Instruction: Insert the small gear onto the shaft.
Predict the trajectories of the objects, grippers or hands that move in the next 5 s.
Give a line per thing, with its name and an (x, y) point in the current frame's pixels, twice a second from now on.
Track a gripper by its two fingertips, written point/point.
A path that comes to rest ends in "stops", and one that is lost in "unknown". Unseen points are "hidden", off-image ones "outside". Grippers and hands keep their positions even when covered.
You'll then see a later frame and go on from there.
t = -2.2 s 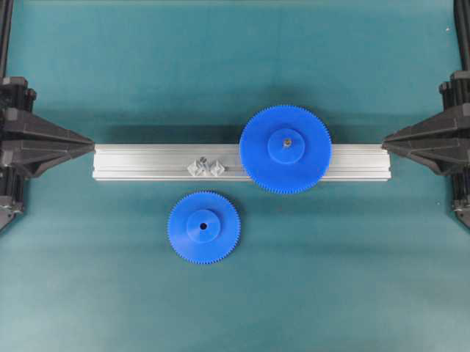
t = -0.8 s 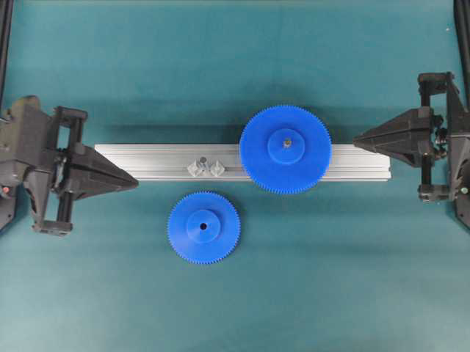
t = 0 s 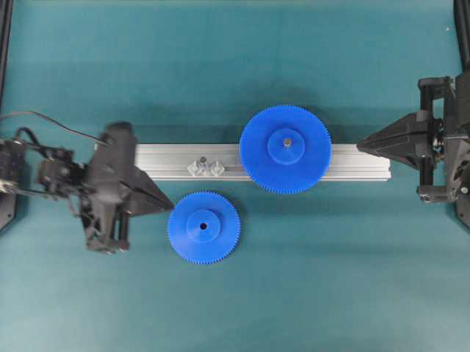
robot's left gripper: (168, 206)/(168, 208) (187, 220)/(187, 221) (204, 225)/(204, 227) (207, 226)/(207, 228) (206, 226)/(206, 227) (210, 214)/(205, 239) (210, 203)/(204, 251) (209, 205)/(203, 252) (206, 206)/(200, 252) (208, 206)/(203, 252) (207, 210)/(203, 246)
robot's right gripper: (360, 146)/(360, 146) (361, 147)/(361, 147) (363, 144)/(363, 144) (366, 144)/(366, 144) (368, 144)/(368, 144) (368, 145)/(368, 145) (375, 144)/(375, 144) stops

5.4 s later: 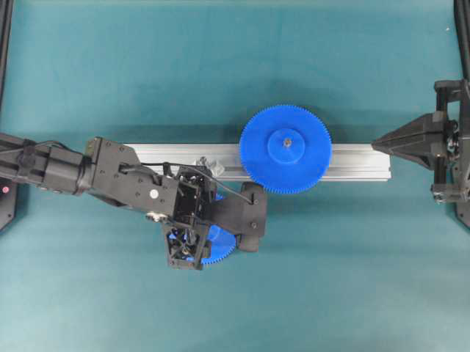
small blue gear: (203, 227) (201, 225) (197, 221) (196, 208) (199, 188) (204, 174) (207, 166) (207, 163) stops
robot's left gripper: (208, 210)/(203, 246) (211, 209)/(206, 245) (201, 201)/(196, 240) (198, 185)/(194, 226) (200, 158)/(198, 200) (207, 142)/(206, 185) (208, 138)/(207, 181) (209, 136)/(209, 177) (207, 142)/(207, 181) stops

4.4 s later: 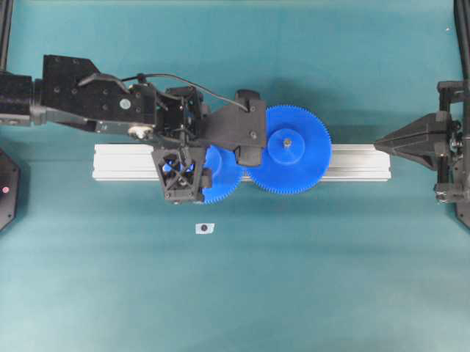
robot's left gripper: (207, 142)/(207, 180) (208, 143)/(207, 180) (201, 142)/(200, 179) (196, 141)/(195, 178) (198, 140)/(198, 177) (197, 137)/(196, 180) (201, 133)/(201, 177) (202, 133)/(202, 177) (203, 129)/(202, 176) (200, 126)/(198, 176) (192, 125)/(190, 177)

